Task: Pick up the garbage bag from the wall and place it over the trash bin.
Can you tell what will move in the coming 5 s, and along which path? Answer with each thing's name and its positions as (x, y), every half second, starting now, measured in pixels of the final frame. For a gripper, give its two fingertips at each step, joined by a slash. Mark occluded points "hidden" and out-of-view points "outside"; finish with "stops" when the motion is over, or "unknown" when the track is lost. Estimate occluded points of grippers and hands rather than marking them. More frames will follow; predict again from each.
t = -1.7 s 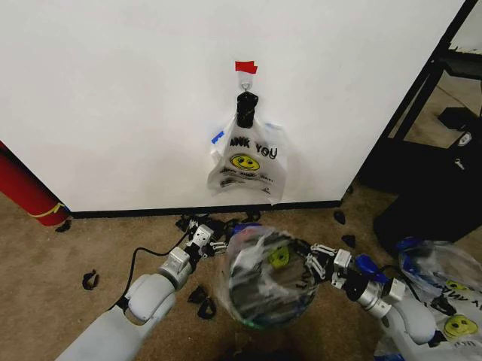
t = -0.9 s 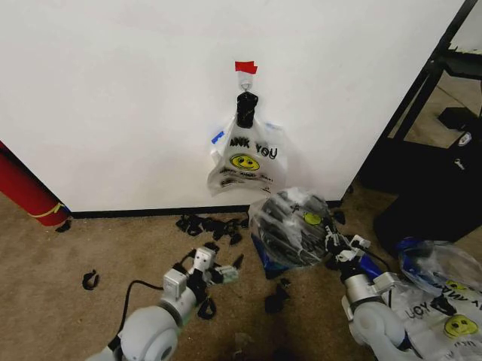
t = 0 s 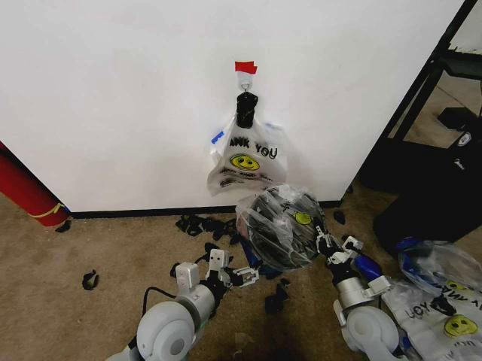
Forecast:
translucent plastic bag with smiley face and blue handles: (281, 229) (277, 229) (279, 227) (279, 228) (260, 237) (237, 243) (230, 244) (227, 244) (228, 249) (234, 245) (235, 245)
red trash bin with black interior: (284, 229) (280, 228) (281, 226) (281, 228) (261, 239) (239, 247) (233, 250) (231, 250) (232, 254) (238, 250) (238, 248)
robot's left gripper: (234, 259)/(261, 262) (218, 258)/(245, 262) (216, 263)/(243, 271) (216, 240)/(246, 247) (238, 233)/(255, 239) (232, 239)/(233, 239) (241, 239)/(241, 239) (239, 227)/(240, 227) (238, 220)/(238, 220) (249, 231)/(250, 231) (248, 245)/(248, 246)
robot's right gripper: (315, 220)/(315, 220) (313, 218)/(312, 218) (312, 217)/(311, 217) (318, 221)/(317, 221) (284, 223)/(284, 223) (270, 225)/(270, 226) (264, 229)/(264, 229) (264, 228)/(264, 228) (265, 231)/(265, 232) (271, 228)/(270, 228) (268, 226)/(268, 227)

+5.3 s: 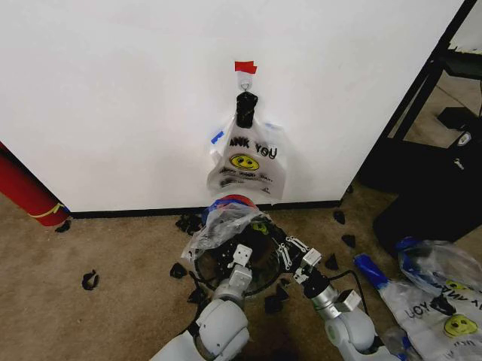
translucent plastic bag with smiley face and blue handles: (235, 245) (235, 244) (235, 244) (234, 247) (225, 253) (232, 247) (239, 240) (263, 227) (288, 214) (280, 219) (273, 224)
red trash bin with black interior: (238, 246) (238, 245) (239, 244) (238, 248) (229, 254) (235, 249) (242, 244) (261, 229) (280, 214) (273, 218) (267, 222)
robot's left gripper: (238, 242)/(239, 242) (225, 230)/(225, 230) (234, 233)/(234, 233) (226, 226)/(226, 227) (232, 225)/(232, 225) (228, 221)/(228, 221) (250, 248)/(250, 248) (243, 216)/(251, 220) (224, 232)/(250, 244) (223, 233)/(253, 245) (211, 239)/(241, 252)
robot's right gripper: (269, 227)/(269, 227) (266, 228)/(266, 228) (272, 226)/(271, 226) (269, 229)/(268, 229) (257, 239)/(257, 239) (256, 241)/(256, 242) (273, 223)/(273, 223) (306, 217)/(306, 217) (322, 213)/(322, 213) (310, 219)/(310, 218) (305, 221)/(305, 221)

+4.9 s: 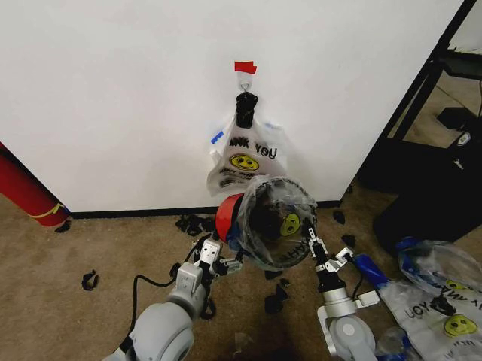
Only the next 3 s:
translucent plastic bag with smiley face and blue handles: (273, 223) (273, 225) (273, 235) (272, 240) (272, 245) stops
red trash bin with black interior: (267, 222) (270, 224) (272, 239) (272, 245) (272, 250) stops
robot's left gripper: (212, 237)/(241, 248) (212, 262)/(242, 279) (215, 270)/(245, 285) (214, 273)/(243, 287) (212, 273)/(242, 287) (212, 271)/(242, 285) (208, 236)/(241, 241)
robot's right gripper: (306, 221)/(306, 221) (305, 221)/(305, 221) (305, 231)/(305, 231) (300, 245)/(300, 245) (302, 251)/(292, 245) (320, 251)/(297, 240) (329, 226)/(303, 222)

